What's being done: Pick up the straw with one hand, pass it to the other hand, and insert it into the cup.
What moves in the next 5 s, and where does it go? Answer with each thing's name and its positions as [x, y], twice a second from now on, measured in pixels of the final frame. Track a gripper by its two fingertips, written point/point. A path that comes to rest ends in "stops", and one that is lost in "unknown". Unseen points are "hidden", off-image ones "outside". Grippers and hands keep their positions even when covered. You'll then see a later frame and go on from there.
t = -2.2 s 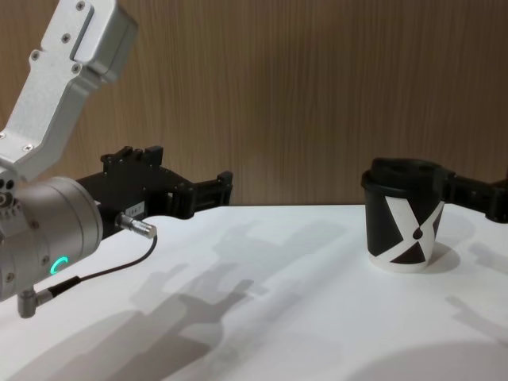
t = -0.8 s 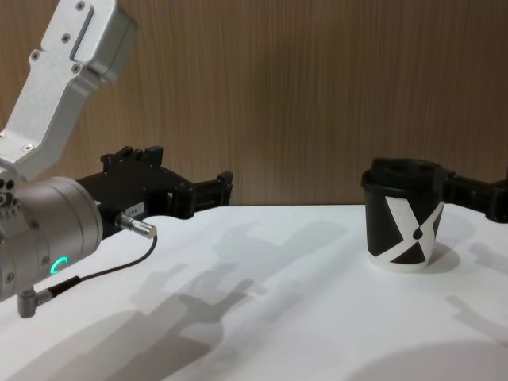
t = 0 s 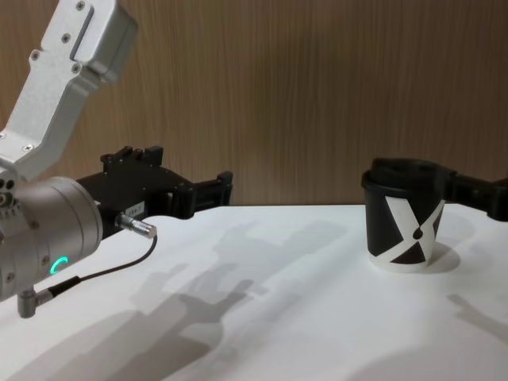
right gripper: [441, 183]/[506, 171] [462, 190]/[506, 181] [487, 215]/[506, 206] [506, 235]/[506, 226] outside outside outside outside outside outside outside

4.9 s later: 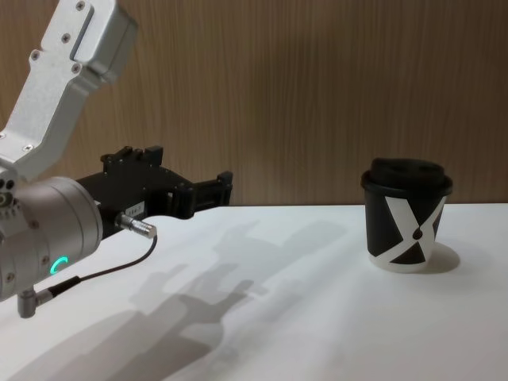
white straw: hidden hidden hidden hidden [504, 262] [505, 188] [504, 140] [500, 87] [494, 52] [490, 24] [494, 23]

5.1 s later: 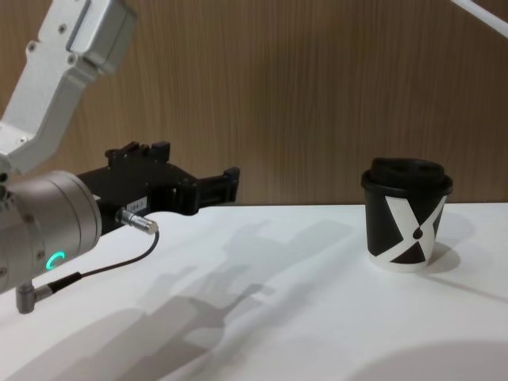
left gripper: [164, 152]/[233, 182] [193, 120]/[265, 140] [228, 80]/[302, 83] [287, 40]/[355, 22] [369, 26]/[424, 0] [423, 19]/[472, 0] [436, 14]/[478, 0] [449, 10]/[483, 0] [457, 6]/[483, 0] [458, 3]/[473, 0] [459, 0]/[465, 0]

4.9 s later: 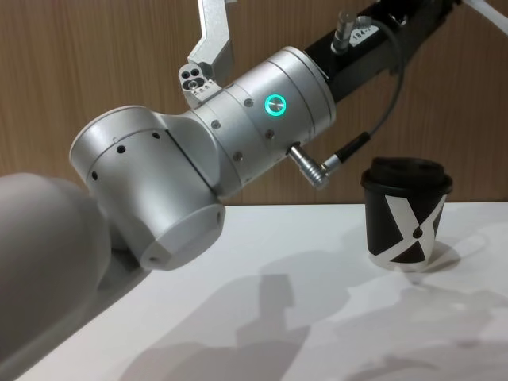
white straw: [497, 18] [497, 15] [496, 21] [482, 45] [458, 44] [433, 38] [414, 44] [410, 52] [411, 57] [417, 68] [421, 71]
left gripper: [459, 0]/[465, 0] [459, 0]/[464, 0] [459, 0]/[464, 0] outside outside outside outside [413, 0]/[419, 0] [414, 0]/[421, 0] [420, 11]/[427, 8] [424, 14]/[431, 12]
right gripper: outside [499, 50]/[506, 49] [487, 65]/[506, 64] [485, 68]/[506, 67] stops

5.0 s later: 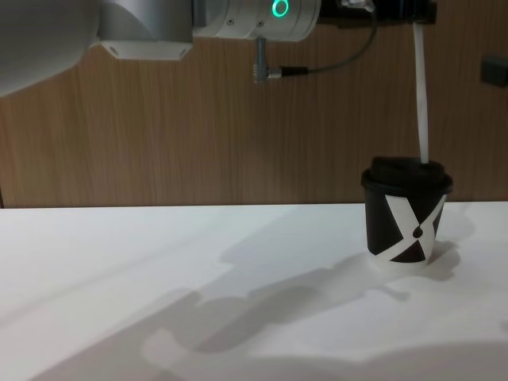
white straw: [421, 71] [421, 77] [422, 84] [422, 91] [423, 118] [429, 131] stops
left gripper: [424, 14]/[431, 12] [425, 21]/[432, 19] [426, 37]/[433, 36] [426, 52]/[434, 52] [418, 71]/[442, 74] [403, 75]/[460, 79] [395, 76]/[471, 79] [384, 82]/[460, 84] [369, 87]/[444, 90] [360, 86]/[432, 91] [356, 82]/[423, 91]
right gripper: [485, 70]/[506, 67] [485, 70]/[506, 67] [485, 70]/[506, 67] [485, 70]/[506, 67] [485, 70]/[506, 67] [485, 70]/[506, 67] [485, 70]/[506, 67] [489, 48]/[506, 46] [490, 26]/[506, 25] [473, 28]/[506, 25] [448, 40]/[502, 36]

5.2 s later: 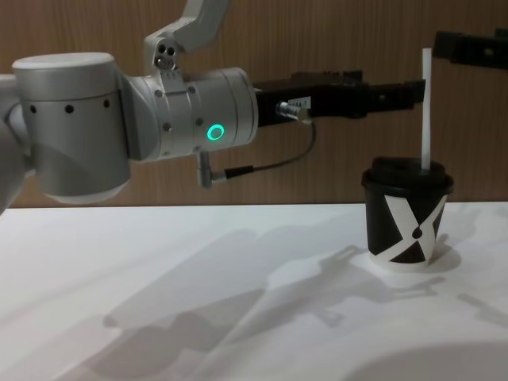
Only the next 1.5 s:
left gripper: [355, 80]/[420, 91] [351, 85]/[417, 96] [347, 89]/[414, 101] [344, 94]/[410, 106]

